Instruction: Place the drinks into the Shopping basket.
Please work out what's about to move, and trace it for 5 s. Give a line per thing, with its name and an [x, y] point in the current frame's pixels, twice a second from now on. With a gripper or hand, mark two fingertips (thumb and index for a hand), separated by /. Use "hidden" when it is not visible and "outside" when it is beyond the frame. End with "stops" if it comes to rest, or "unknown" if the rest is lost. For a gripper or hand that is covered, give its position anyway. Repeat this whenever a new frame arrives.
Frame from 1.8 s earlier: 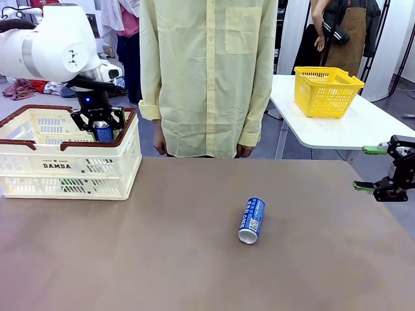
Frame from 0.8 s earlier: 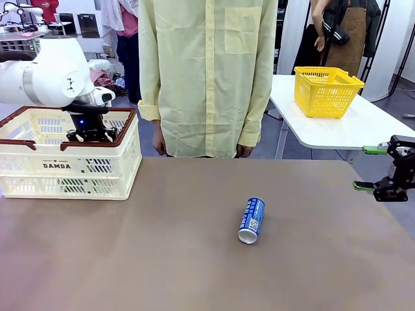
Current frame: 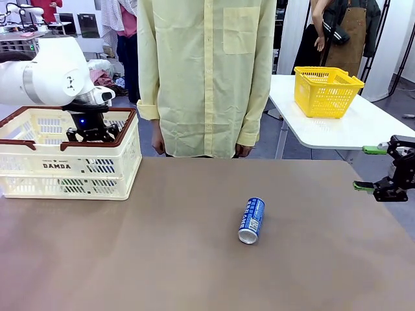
robot's left gripper: [114, 157]/[90, 158] [113, 152]/[86, 154] [99, 120]/[69, 123] [82, 78]/[59, 96] outside/[6, 144] outside/[5, 157] outside outside outside outside/[3, 149] [137, 110]/[124, 152]

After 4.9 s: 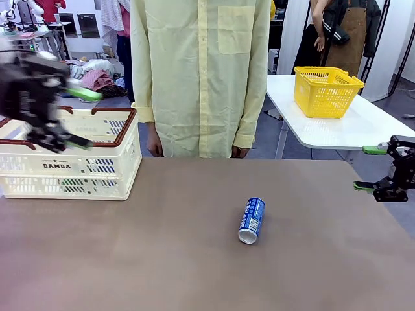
robot's left gripper: [102, 102]/[95, 145] [232, 159]/[202, 184] [251, 213]/[219, 207] [255, 217]/[223, 209] [256, 216]/[222, 209] [265, 220]/[230, 215] [271, 215]/[240, 208] [274, 219]/[244, 211] [271, 221]/[243, 209] [267, 227]/[239, 215] [265, 230]/[238, 219]

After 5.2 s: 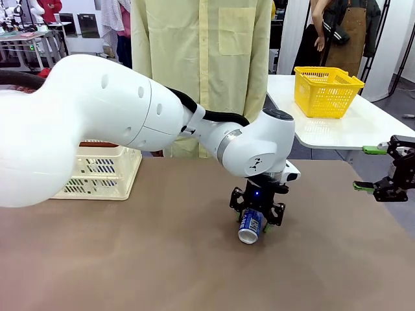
blue drink can: [252, 220] [254, 220] [256, 217] [248, 207] [188, 182] [170, 188] [151, 160] [116, 137] [81, 131] [53, 126] [53, 130]
robot's left gripper: [266, 230]/[240, 219] [261, 228]/[247, 222] [261, 229]/[251, 225] [262, 217]/[251, 214] [206, 191]/[194, 188] [181, 205]/[169, 201] [184, 191]/[171, 188] [106, 126]/[96, 126] [62, 133]/[52, 135] [65, 135]/[55, 137] [67, 138]/[56, 140]

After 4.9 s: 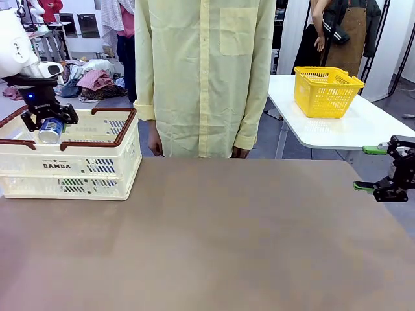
blue drink can: [53, 128] [54, 139] [54, 148] [55, 160] [56, 173] stops
hand on the left: [161, 154]/[158, 156] [161, 153]/[158, 155] [161, 154]/[158, 156] [161, 154]/[158, 157] [161, 155]/[158, 157] [161, 154]/[157, 156] [160, 153]/[156, 155] [161, 153]/[157, 156] [161, 154]/[157, 157] [161, 155]/[158, 157] [153, 150]/[149, 153]
hand on the right: [233, 156]/[237, 158] [233, 155]/[237, 158] [233, 156]/[237, 158] [234, 156]/[237, 159] [235, 157]/[238, 159] [233, 156]/[237, 159] [232, 156]/[236, 159] [233, 156]/[236, 159] [234, 156]/[237, 159] [235, 157]/[238, 159] [226, 147]/[229, 150]
robot's left gripper: [66, 137]/[56, 139] [67, 148]/[57, 149] [67, 158]/[57, 159] [66, 161]/[56, 161] [71, 158]/[49, 159] [73, 155]/[47, 156] [76, 124]/[56, 132] [30, 50]/[34, 83] outside/[13, 83] outside/[13, 83] outside/[6, 83]

